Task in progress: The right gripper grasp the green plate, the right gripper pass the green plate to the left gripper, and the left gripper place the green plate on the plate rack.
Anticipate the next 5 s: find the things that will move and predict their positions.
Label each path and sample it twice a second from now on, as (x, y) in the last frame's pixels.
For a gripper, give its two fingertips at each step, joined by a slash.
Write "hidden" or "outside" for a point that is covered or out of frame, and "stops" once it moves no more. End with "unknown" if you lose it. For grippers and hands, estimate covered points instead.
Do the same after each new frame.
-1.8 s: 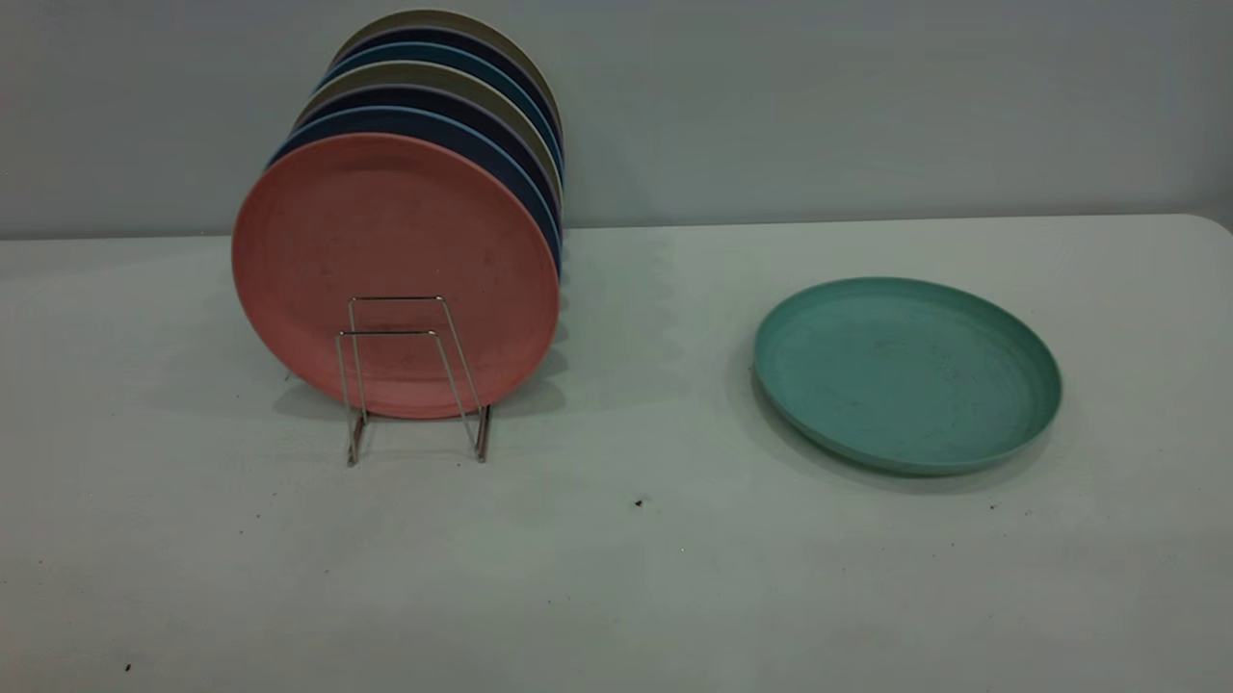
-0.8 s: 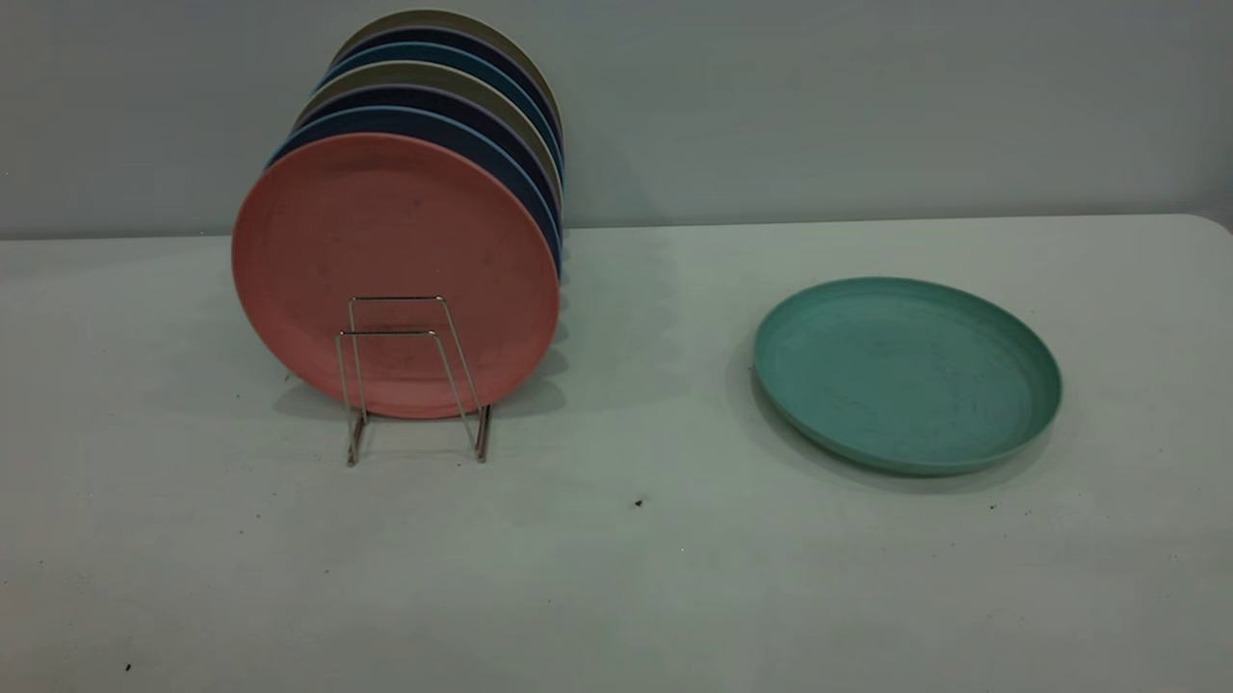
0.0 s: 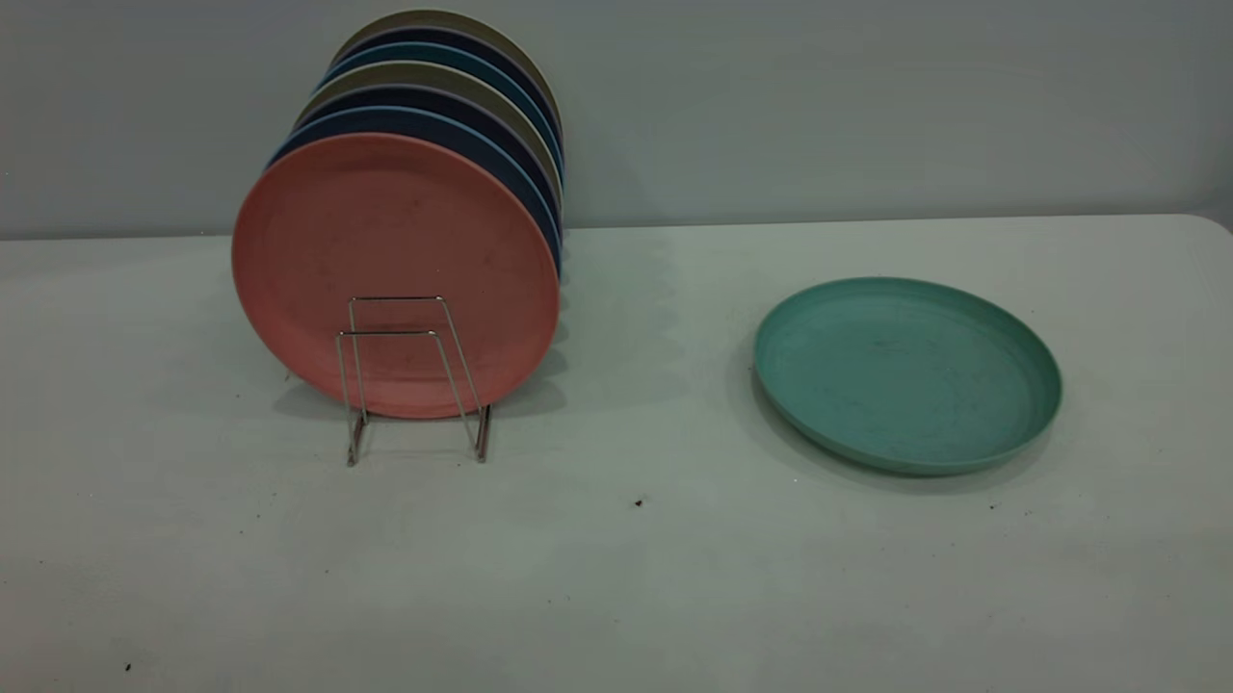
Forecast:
green plate: (907, 375) (907, 375) (907, 375) (907, 375) (907, 375) (898, 374) (839, 380) (767, 388) (559, 411) (424, 427) (358, 312)
robot's left gripper: outside outside outside outside outside outside outside/(65, 65) (244, 239)/(290, 193) (315, 389)/(358, 346) (335, 381)/(347, 369) (298, 225)/(308, 224)
robot's right gripper: outside outside (1190, 133)/outside (990, 259)/(1048, 281) (1052, 359)/(1100, 389) (1002, 381)/(1035, 407) (1021, 401)/(1023, 402) (970, 309)/(971, 309) (706, 322)/(707, 323) (574, 317)/(592, 320) (817, 222)/(872, 238)

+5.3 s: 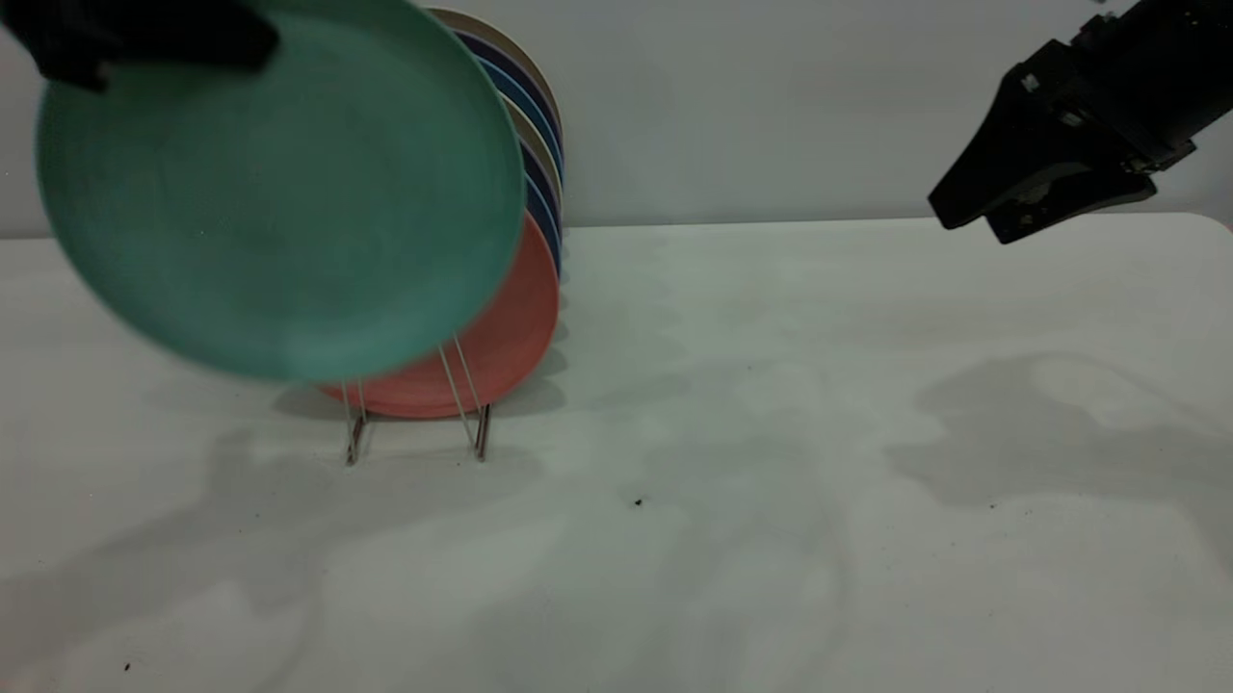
green plate: (281, 177) (248, 98) (257, 113) (287, 131) (317, 201) (349, 257) (387, 308) stops
robot's left gripper: (266, 35)/(271, 47) outside (248, 9)/(246, 24) outside/(319, 16) (348, 96)/(347, 111) (376, 153)/(376, 166) (391, 143)/(389, 195) (354, 45)/(361, 91) (86, 77)/(149, 53) outside outside
robot's right gripper: (939, 218)/(987, 233) (954, 226)/(1003, 236) (954, 230)/(1003, 241) (954, 230)/(1003, 241) (953, 230)/(1003, 241) (953, 230)/(1003, 241) (954, 230)/(1003, 241) (955, 233)/(1004, 245) (1178, 144)/outside outside outside

